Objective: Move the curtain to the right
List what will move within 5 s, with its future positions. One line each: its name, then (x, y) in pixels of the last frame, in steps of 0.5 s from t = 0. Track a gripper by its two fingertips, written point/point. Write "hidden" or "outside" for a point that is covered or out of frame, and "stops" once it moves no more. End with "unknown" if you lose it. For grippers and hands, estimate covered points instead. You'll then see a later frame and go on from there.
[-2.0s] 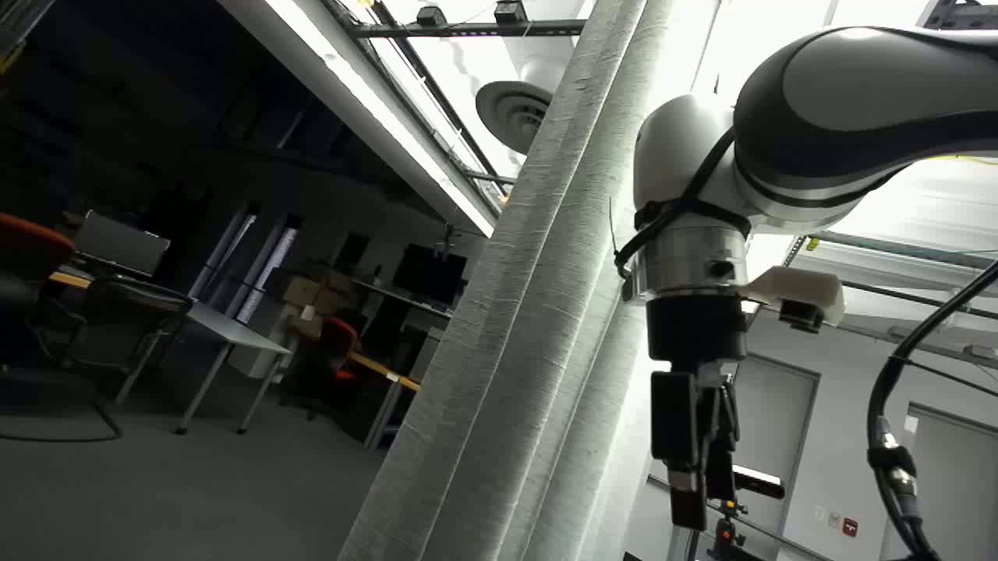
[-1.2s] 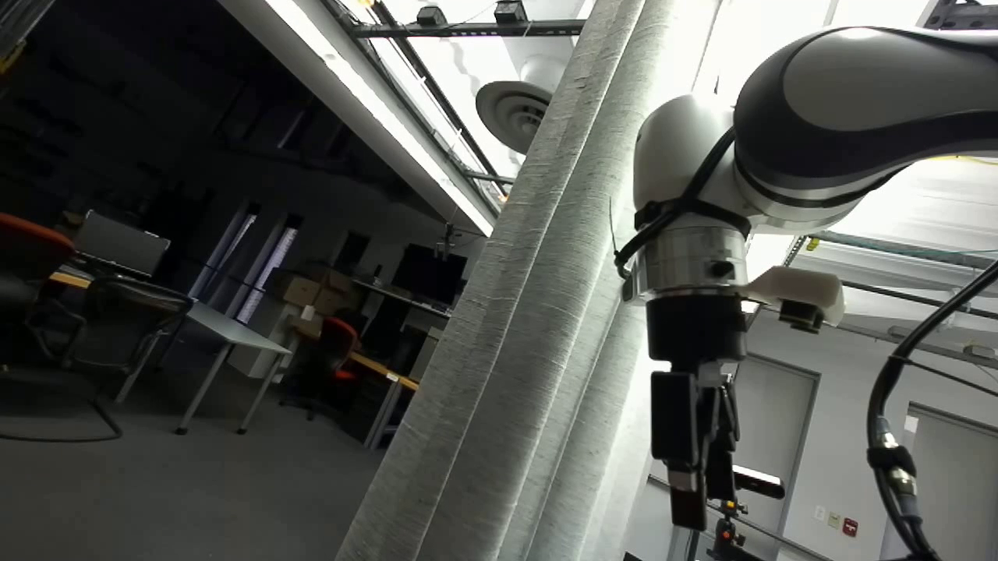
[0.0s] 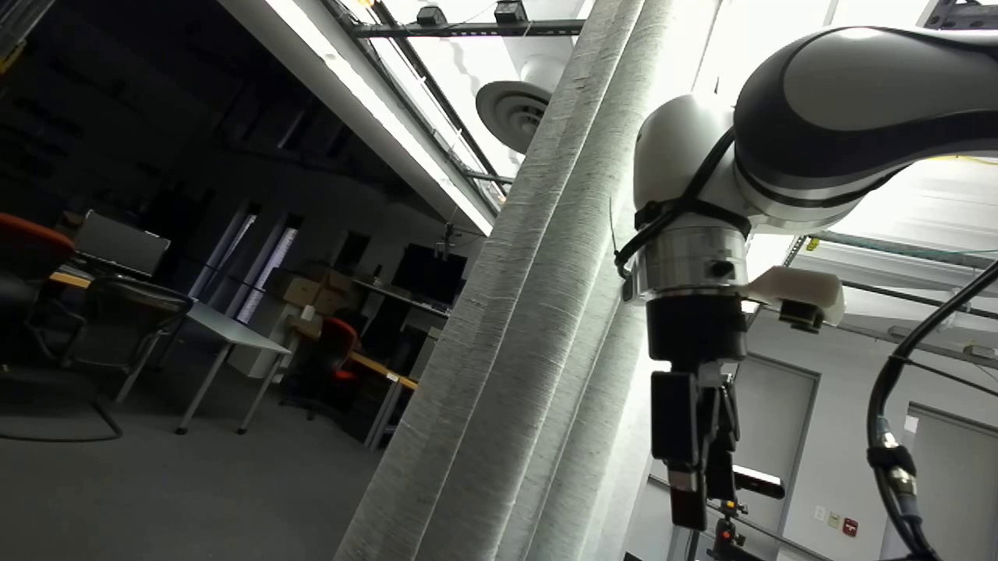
gripper: (719, 497)/(688, 525) (719, 497)/(688, 525) (719, 497)/(688, 525) (719, 497)/(688, 525) (699, 468)/(658, 481) (663, 379)/(619, 372) (622, 312)/(577, 291) (618, 315)/(572, 294) (582, 285)/(532, 255) (565, 228)/(519, 190) (563, 171)/(523, 123)

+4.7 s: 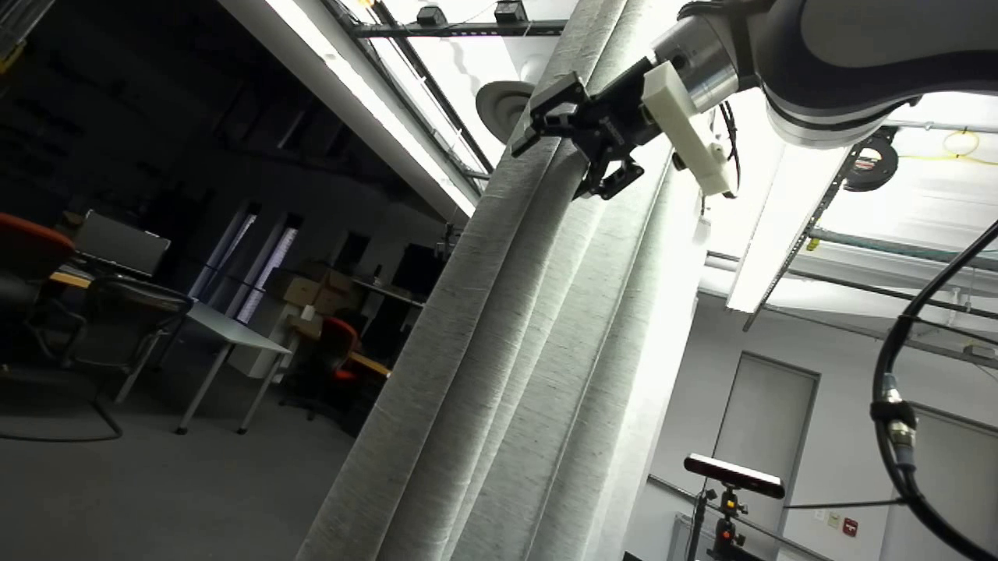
grey curtain: (546, 315) (542, 315) (540, 315) (553, 315) (582, 316) (615, 317) (630, 314) (635, 310) (636, 308) (630, 307) (597, 321)
gripper: (559, 200)/(516, 156) (562, 164)/(523, 118) (530, 155)/(514, 137) (529, 158)/(527, 157) (592, 222)/(591, 221) (637, 256)/(636, 255) (631, 264)/(630, 263) (655, 279)/(654, 278) (673, 282)/(673, 281) (641, 275)/(641, 274) (600, 260)/(599, 258)

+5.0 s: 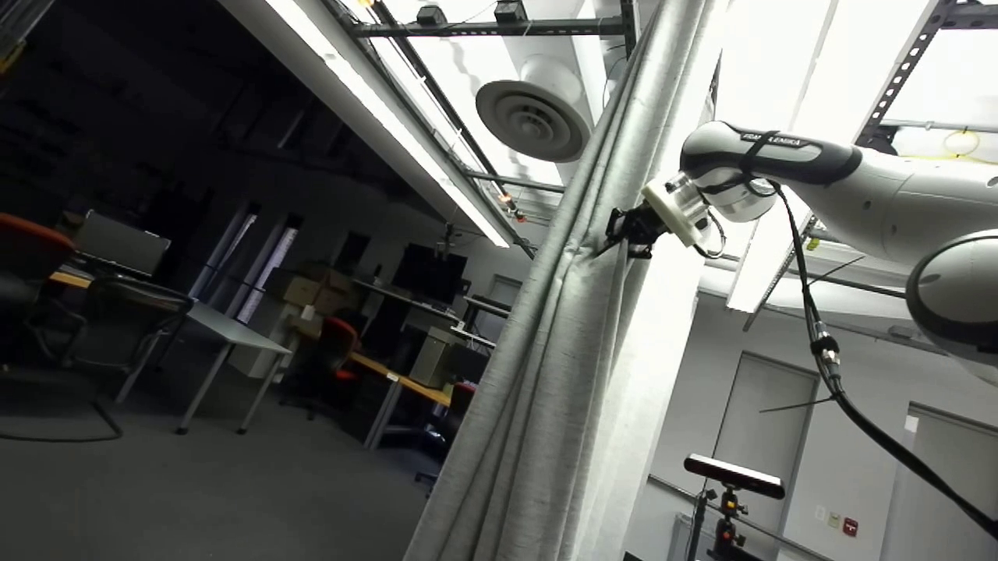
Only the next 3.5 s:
grey curtain: (597, 321) (574, 330) (587, 321) (602, 312) stops
gripper: (600, 260)/(599, 258) (591, 253)/(590, 252) (594, 264)/(588, 258) (597, 305)/(569, 285) (607, 311)/(566, 288) (613, 310)/(569, 288) (615, 298)/(572, 279) (616, 297)/(574, 279)

